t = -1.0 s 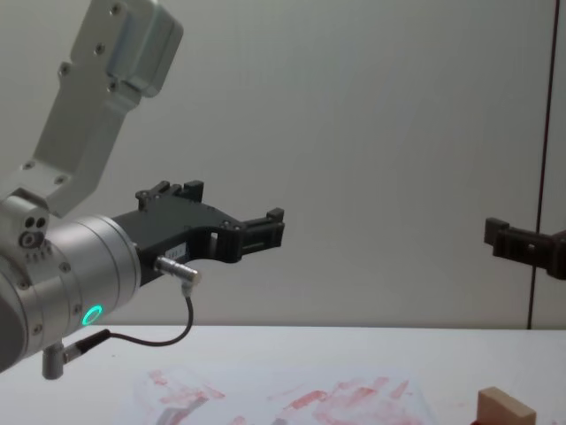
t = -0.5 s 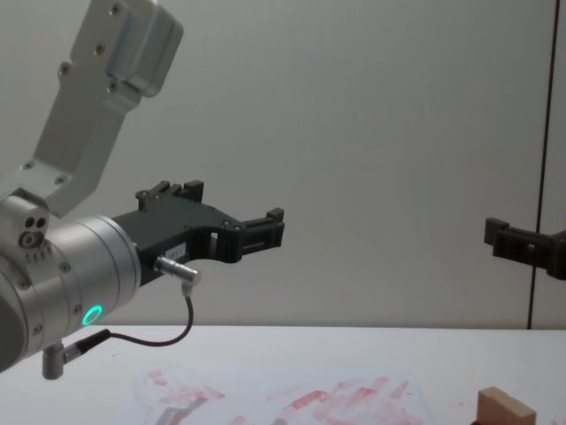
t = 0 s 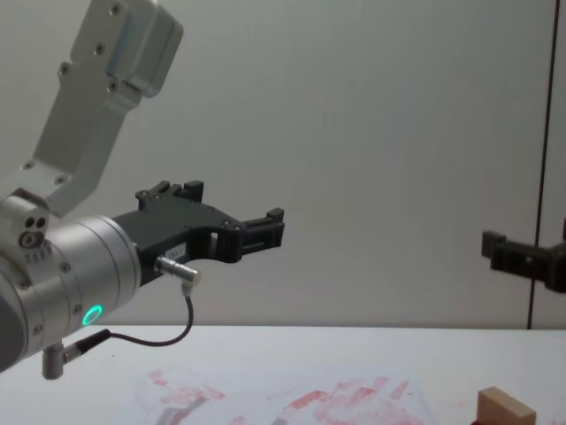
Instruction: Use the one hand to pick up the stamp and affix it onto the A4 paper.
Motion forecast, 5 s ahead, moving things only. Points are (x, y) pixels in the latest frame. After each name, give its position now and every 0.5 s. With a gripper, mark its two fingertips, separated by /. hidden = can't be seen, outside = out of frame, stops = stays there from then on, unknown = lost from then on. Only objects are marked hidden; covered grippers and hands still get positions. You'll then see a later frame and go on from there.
wooden block stamp: (506, 414) (506, 414) (506, 414) (507, 414) (508, 414) (495, 401) (462, 369) (423, 375) (401, 419) (403, 419) (425, 391)
right gripper: (492, 243)/(564, 228) (489, 318)/(564, 297) (478, 374)/(554, 347) (481, 402)/(542, 378) (493, 410)/(531, 395) (487, 402)/(511, 392) (454, 368)/(479, 358) (416, 378)/(440, 366) (395, 422)/(418, 412) (396, 419)/(420, 418) (419, 390)/(443, 386)

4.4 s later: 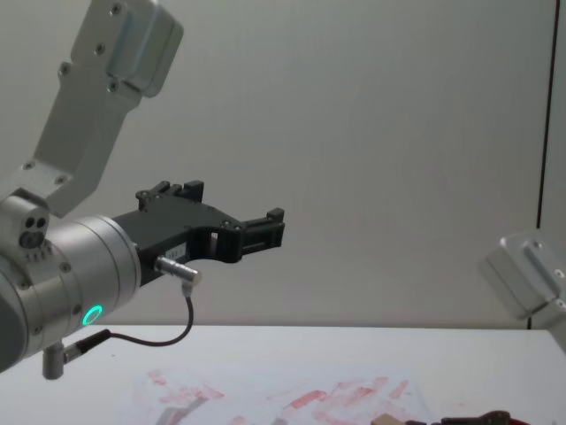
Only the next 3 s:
wooden block stamp: (398, 423) (421, 397) (443, 368) (467, 352) (495, 385) (513, 409) (515, 415)
right gripper: (392, 423)/(416, 423) (414, 396)/(438, 392) (437, 367)/(461, 360) (460, 351)/(485, 341) (488, 385)/(512, 375) (499, 410)/(531, 396) (490, 416)/(533, 396)

